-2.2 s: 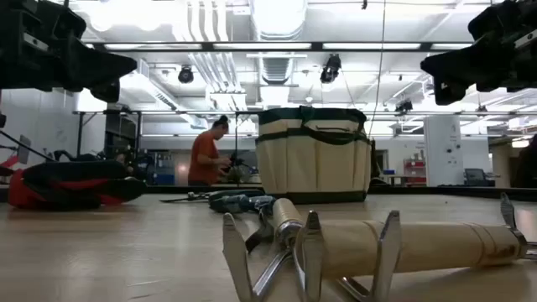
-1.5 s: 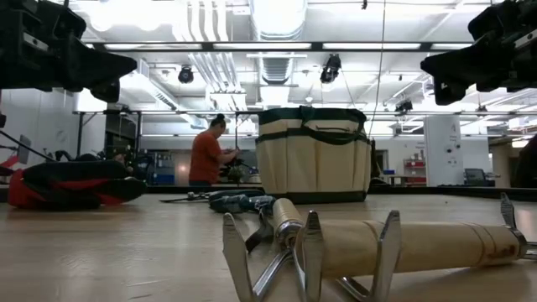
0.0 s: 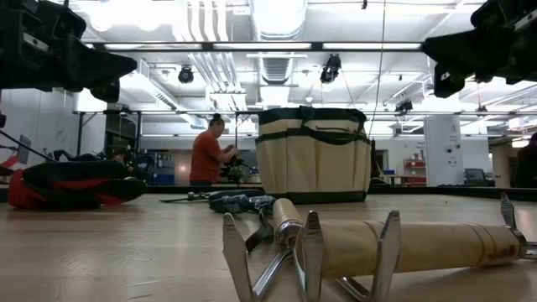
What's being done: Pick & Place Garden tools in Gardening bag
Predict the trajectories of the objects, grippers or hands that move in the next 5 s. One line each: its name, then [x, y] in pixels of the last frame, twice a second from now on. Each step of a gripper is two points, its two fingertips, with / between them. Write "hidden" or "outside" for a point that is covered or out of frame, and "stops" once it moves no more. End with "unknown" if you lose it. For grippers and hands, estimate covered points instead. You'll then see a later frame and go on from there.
robot's left gripper: [138, 81]/[136, 79] [139, 81]/[136, 79] [139, 82]/[136, 81] [144, 51]/[143, 48] [153, 60]/[151, 53] [121, 114]/[114, 102] [90, 153]/[79, 145] [74, 200]/[63, 200] [70, 154]/[58, 153] [41, 192]/[26, 196] [44, 205]/[43, 206]
robot's right gripper: [426, 43]/[424, 45] [424, 36]/[422, 38] [422, 50]/[420, 52] [416, 75]/[414, 76] [408, 99]/[406, 100] [409, 116]/[408, 118] stops

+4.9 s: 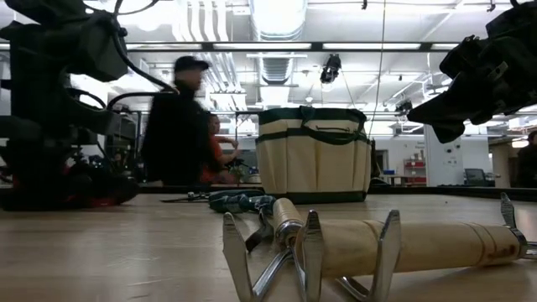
red and black gloves: [70, 186] [123, 170] [190, 110] [279, 35] [315, 62] [327, 99] [331, 124] hidden hidden hidden hidden
robot's left gripper: [43, 206]/[37, 209] [98, 170]/[98, 170] [165, 113]/[165, 113] [276, 34]/[276, 34] [316, 62]/[316, 62] [319, 88]/[319, 88] [308, 102]/[319, 91] [306, 77]/[315, 62] [280, 65]/[283, 49] [267, 77]/[268, 56] [230, 141]/[223, 137]

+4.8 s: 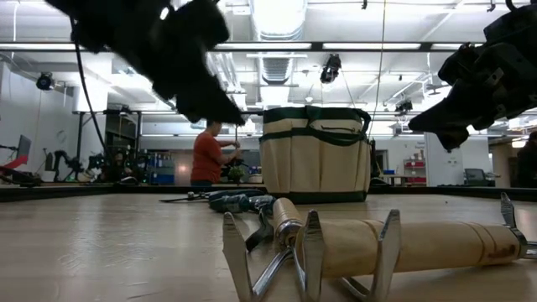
green-handled pruning shears: [244, 210] [244, 210] [234, 209] [223, 208] [219, 201] [238, 167] [250, 129] [249, 83] [260, 82] [279, 88] [284, 92]
wooden-handled three-prong cultivator: [302, 254] [302, 254] [302, 254] [301, 254] [297, 253] [278, 249] [267, 247] stops
robot's left gripper: [242, 124]/[236, 115] [231, 137]/[218, 136] [249, 163]/[234, 167] [249, 205]/[232, 215] [246, 205]/[242, 208] [291, 155]/[292, 158] [284, 94]/[287, 93] [258, 37]/[261, 34] [268, 46]/[271, 43] [285, 58]/[288, 55] [291, 60]/[294, 57]

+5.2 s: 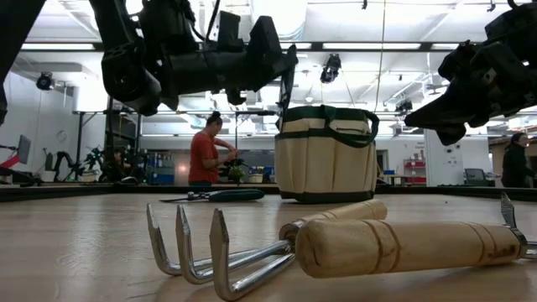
green-handled pruning shears: [286, 94] [285, 107] [284, 107] [288, 100] [286, 111] [276, 119] [262, 120] [240, 122] [210, 119] [182, 118] [179, 122]
beige and green gardening bag: [326, 154] [326, 155] [324, 155] [324, 154] [321, 153] [318, 153] [309, 151] [287, 152] [260, 150] [229, 149] [228, 148]
robot's left gripper: [292, 65]/[296, 62] [297, 79]/[301, 75] [296, 76]/[300, 72] [303, 67]/[306, 65] [305, 94]/[308, 93] [302, 106]/[305, 105] [277, 100]/[279, 98] [262, 106]/[263, 105] [223, 100]/[222, 98] [189, 107]/[186, 107] [192, 92]/[191, 89]

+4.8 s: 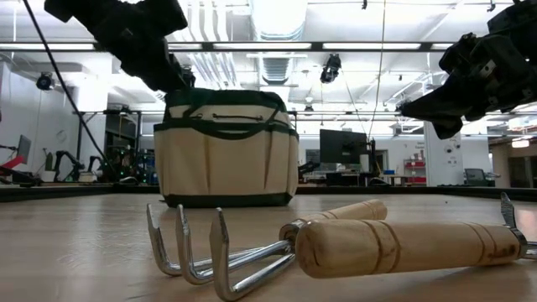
robot's left gripper: [192, 98]/[190, 96] [192, 82]/[192, 75] [185, 70]/[196, 69] [190, 130]/[201, 124] [199, 176]/[210, 169] [205, 181]/[214, 173] [208, 180]/[217, 171] [208, 180]/[217, 172] [205, 182]/[213, 175] [203, 182]/[211, 178] [204, 189]/[212, 186]

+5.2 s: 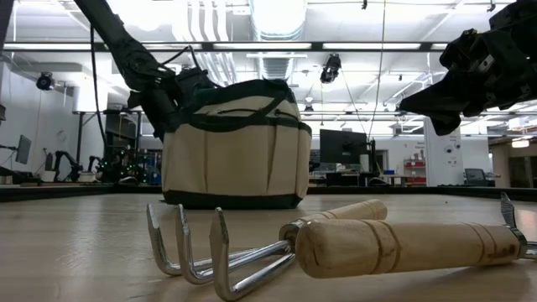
robot's left gripper: [204, 193]/[212, 190] [206, 198]/[214, 195] [209, 196]/[217, 192] [223, 180]/[229, 169] [208, 178]/[221, 176] [210, 185]/[221, 181] [211, 185]/[220, 181] [221, 181]/[229, 174] [221, 181]/[228, 174] [212, 186]/[219, 182] [213, 188]/[219, 186]

